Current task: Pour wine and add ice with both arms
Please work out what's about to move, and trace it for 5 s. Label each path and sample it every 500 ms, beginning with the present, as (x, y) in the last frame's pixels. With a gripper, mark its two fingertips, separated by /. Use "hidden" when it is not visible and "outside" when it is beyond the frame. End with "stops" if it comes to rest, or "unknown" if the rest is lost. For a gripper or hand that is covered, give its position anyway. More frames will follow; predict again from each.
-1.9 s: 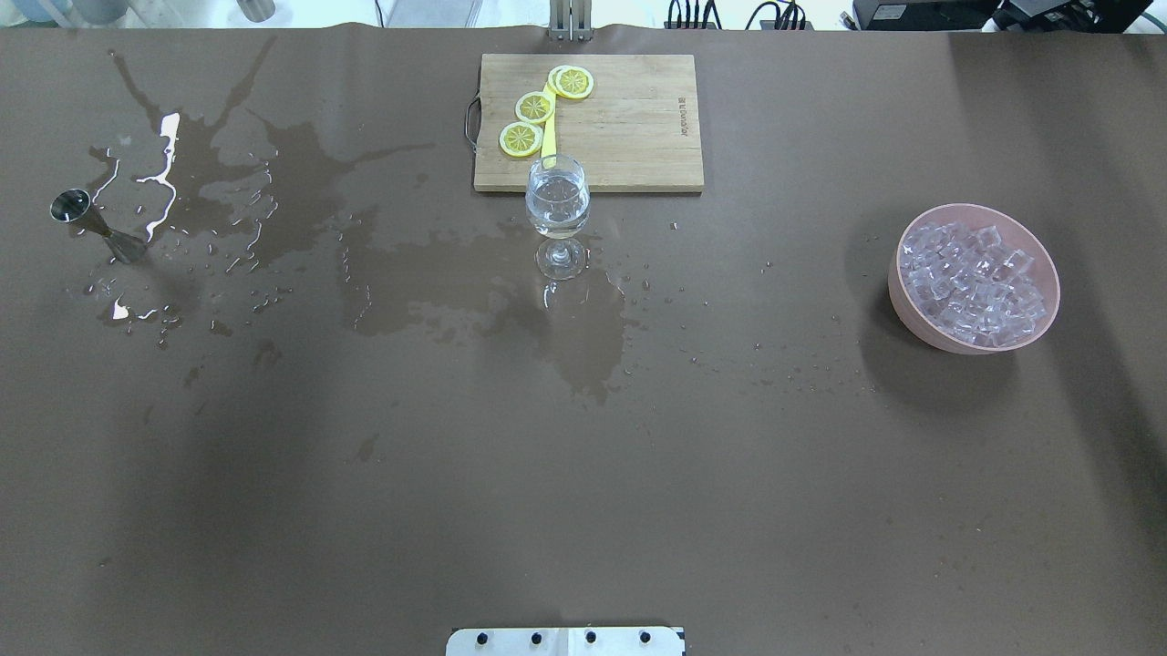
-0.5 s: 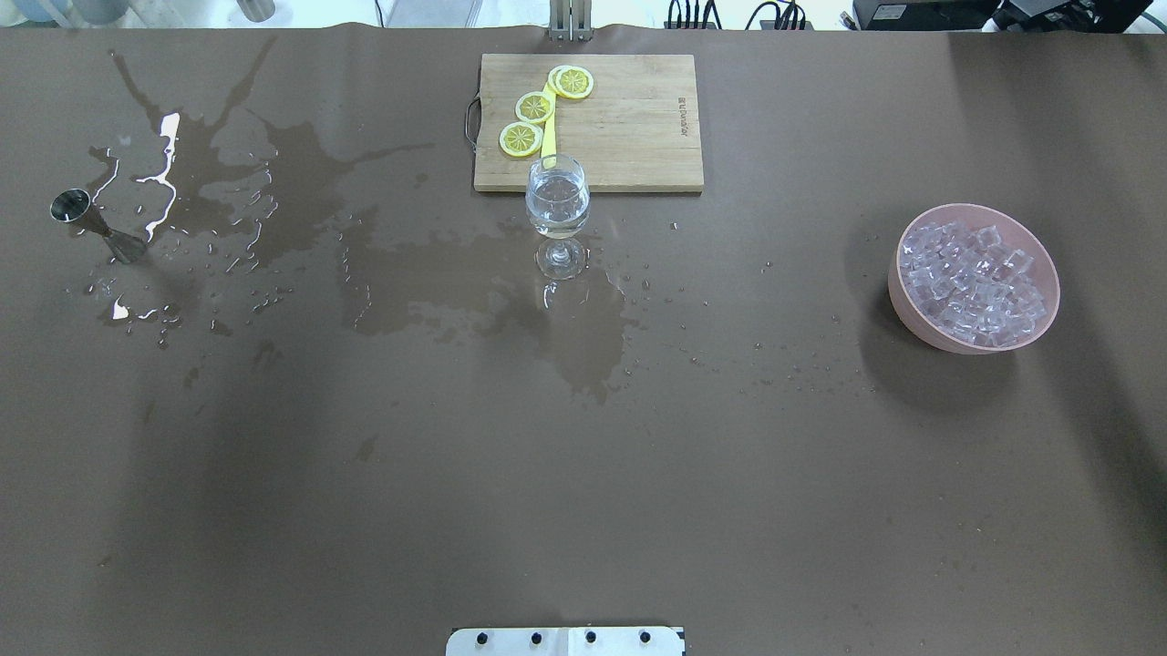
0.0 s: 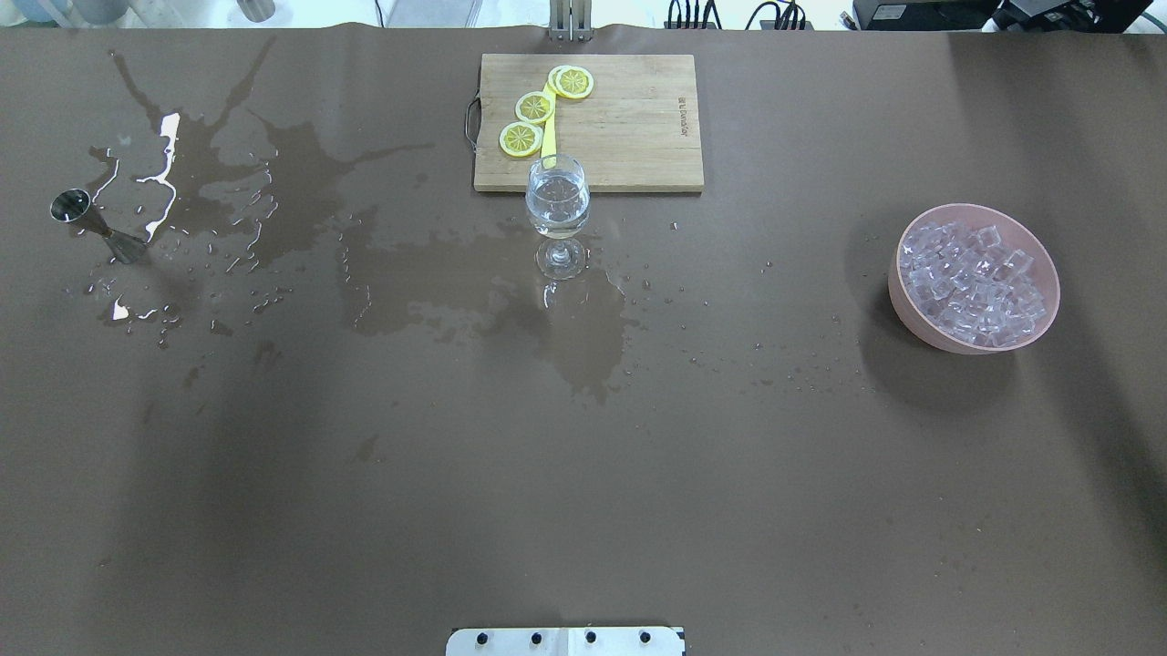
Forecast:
robot's left gripper: outside outside outside outside outside outside/(13, 162) (6, 169)/(71, 175) (15, 179)/(82, 189) (10, 187)/(77, 196) (13, 197)/(77, 206) (38, 204)/(100, 212)
robot's right gripper: outside outside outside outside (1103, 202)/outside (1027, 193)/(1101, 191) (982, 218)/(1055, 214) (972, 241)/(1045, 238) (958, 264)/(1028, 261) (947, 285)/(1016, 283) (944, 297)/(1009, 294)

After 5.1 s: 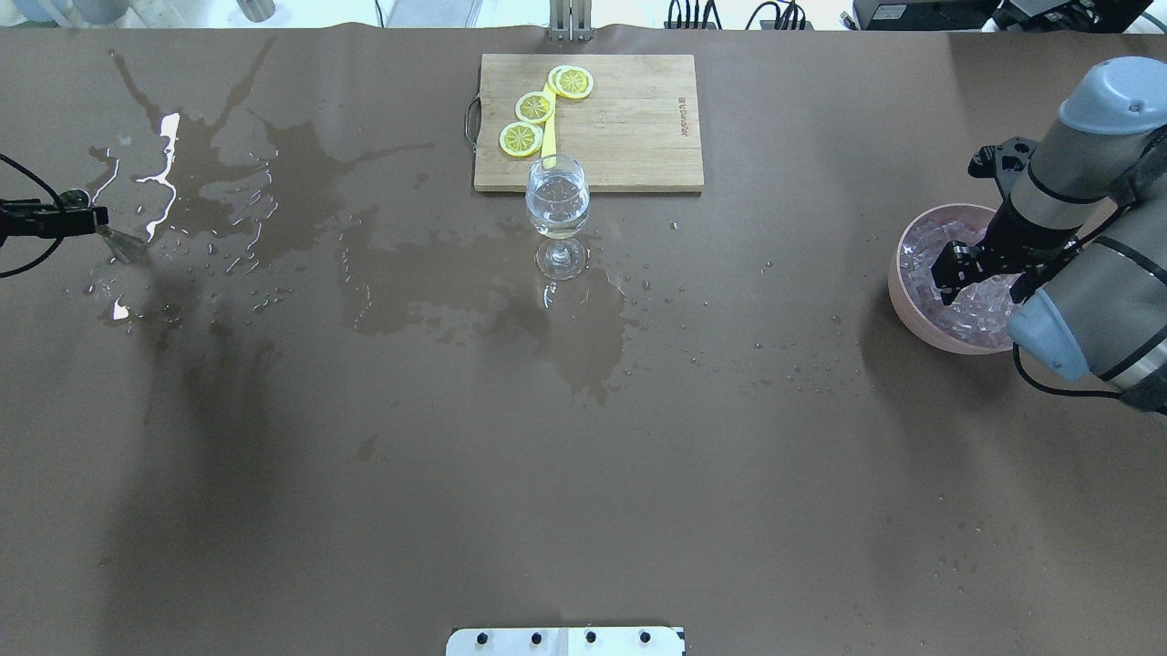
clear ice cube: (983, 288) (983, 288) (983, 288) (983, 288) (983, 288) (983, 287) (983, 284) (984, 280) (994, 261) (1003, 241) (1013, 223)
robot's left gripper: (42, 206)/(104, 214) (44, 215)/(105, 224) (47, 217)/(109, 226) (53, 211)/(114, 219) (54, 215)/(114, 225) (60, 218)/(119, 228) (64, 218)/(121, 227) (72, 221)/(127, 231) (67, 222)/(122, 232) (76, 226)/(130, 237) (82, 230)/(137, 241)
robot's right gripper: (945, 299)/(1008, 296) (952, 301)/(1002, 299) (957, 301)/(990, 299) (960, 291)/(985, 290) (967, 286)/(989, 284) (971, 284)/(990, 283) (971, 283)/(989, 282) (966, 274)/(984, 274) (970, 257)/(988, 257) (986, 238)/(1004, 238) (996, 219)/(1015, 219)

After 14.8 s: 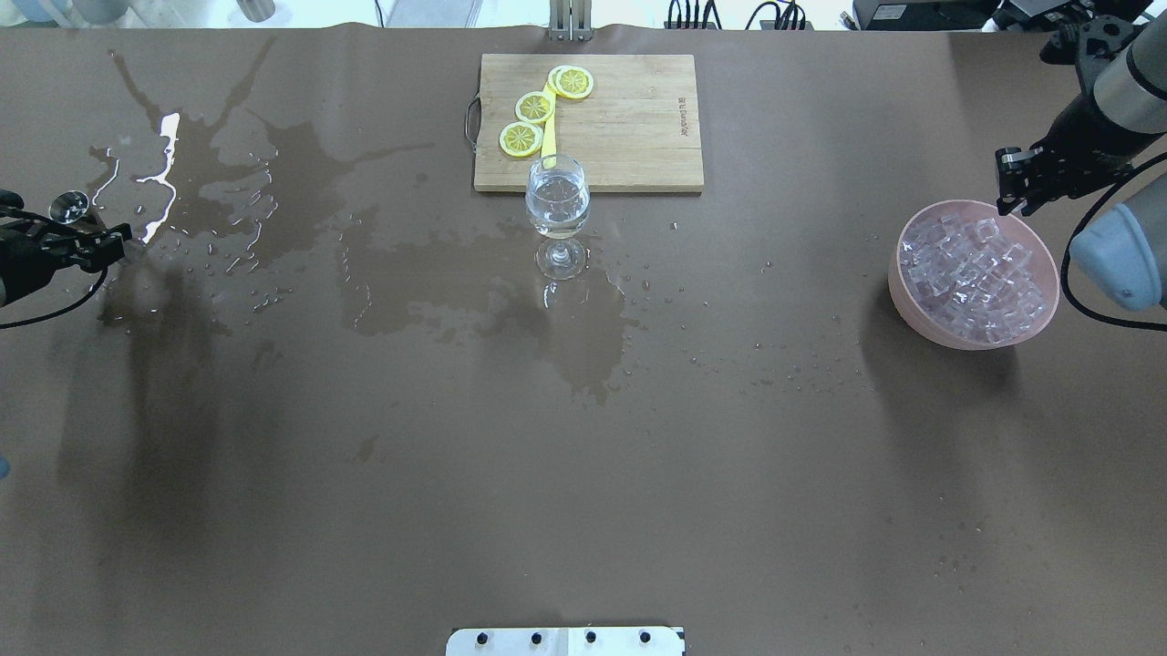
robot's left gripper: (83, 219)/(130, 229) (84, 217)/(131, 227) (90, 215)/(137, 225) (94, 216)/(135, 224) (100, 216)/(130, 223) stops

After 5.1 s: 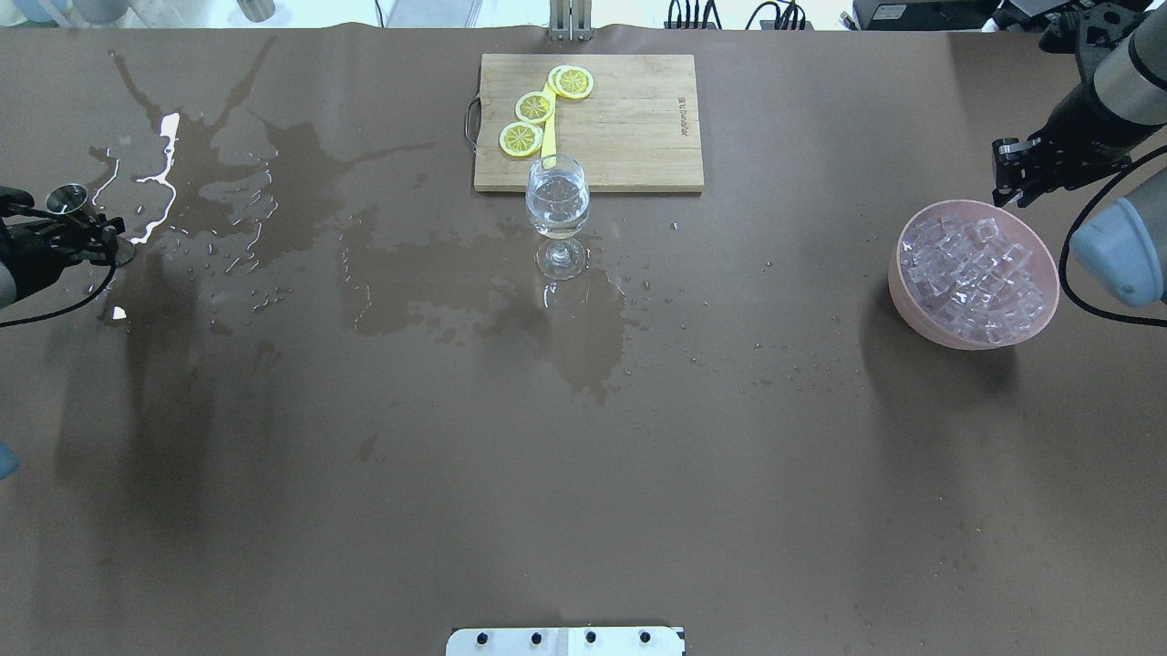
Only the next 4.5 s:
steel jigger: (91, 224) (95, 223) (104, 217) (151, 178) (204, 135) (258, 133) (304, 135) (355, 122) (408, 136) (461, 150)
clear ice cube: (1010, 202) (1012, 201) (1012, 199) (1019, 193) (1026, 186) (1028, 178) (1018, 165) (1010, 155) (994, 145) (979, 135)
robot's left gripper: (108, 220)/(123, 223) (110, 219)/(124, 222) (126, 207)/(140, 210) (187, 159)/(201, 162) (229, 119)/(243, 122) (276, 131)/(289, 133) (316, 135)/(332, 139) (364, 121)/(381, 126) (433, 132)/(450, 139) (461, 147)/(478, 157)
robot's right gripper: (994, 200)/(1013, 200) (995, 199)/(1014, 199) (997, 195)/(1015, 195) (1005, 188)/(1024, 188) (1013, 181)/(1032, 181) (1012, 175)/(1030, 176) (1001, 161)/(1019, 162) (994, 152)/(1013, 154) (980, 138)/(999, 139) (966, 133)/(985, 134)

